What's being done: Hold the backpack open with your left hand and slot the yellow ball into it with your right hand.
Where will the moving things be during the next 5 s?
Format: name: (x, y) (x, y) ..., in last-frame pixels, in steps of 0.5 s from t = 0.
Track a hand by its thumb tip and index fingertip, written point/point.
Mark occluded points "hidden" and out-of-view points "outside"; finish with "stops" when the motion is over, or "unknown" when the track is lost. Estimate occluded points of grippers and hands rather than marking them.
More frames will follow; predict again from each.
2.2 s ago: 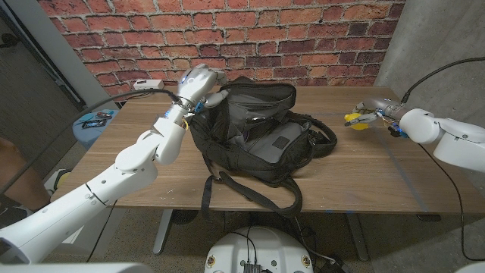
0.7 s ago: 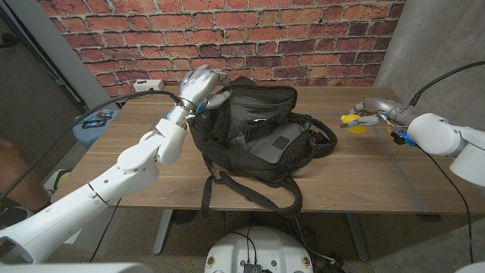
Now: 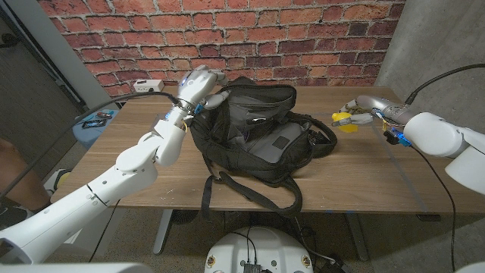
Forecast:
yellow lemon-shaped ball: (345, 122) (336, 119) (324, 118) (312, 117) (303, 116) (295, 118) (289, 119) (284, 121) (279, 121) (275, 120) (274, 118)
left robot hand: (228, 93)/(227, 82) (227, 91)/(224, 82) (225, 91)/(222, 81) (222, 91)/(219, 81) (219, 91)/(216, 80) (218, 90)/(214, 79) (217, 88)/(213, 78) (216, 87)/(212, 77) (214, 86)/(211, 75) stops
right robot hand: (332, 124)/(339, 113) (323, 121)/(330, 111) (312, 119)/(319, 109) (301, 117)/(307, 107) (291, 117)/(297, 106) (284, 117)/(290, 107) (278, 119)/(284, 109) (274, 121)/(279, 110) (269, 120)/(274, 110) (265, 119)/(271, 109) (264, 118)/(270, 108)

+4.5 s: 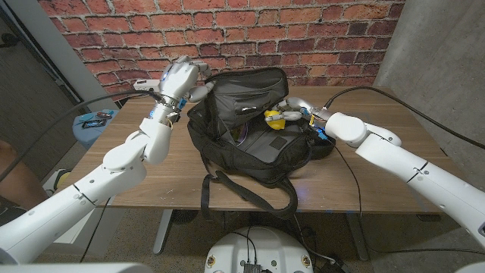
yellow lemon-shaped ball: (275, 120) (274, 118) (254, 127) (247, 133) stops
left robot hand: (212, 84)/(209, 74) (212, 84)/(209, 74) (213, 84)/(210, 74) (214, 85)/(210, 74) (214, 85)/(210, 74) (216, 85)/(213, 74) (221, 84)/(218, 74) (226, 84)/(223, 74) (232, 84)/(228, 75) (237, 85)/(233, 76) (242, 85)/(237, 77)
right robot hand: (265, 119)/(271, 109) (264, 118)/(270, 108) (263, 117)/(269, 110) (263, 117)/(268, 111) (265, 116)/(269, 111) (267, 116)/(272, 111) (271, 116)/(275, 111) (275, 116)/(279, 111) (280, 115)/(283, 110) (285, 113)/(288, 108) (291, 111)/(294, 107)

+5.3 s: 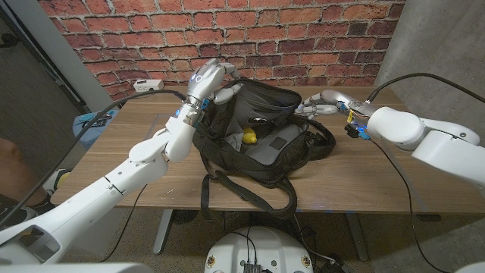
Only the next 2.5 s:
right robot hand: (295, 111)/(299, 107) (303, 109)/(306, 106) (305, 107)/(309, 104) (307, 105)/(311, 101) (307, 103)/(311, 99) (308, 101)/(312, 97)

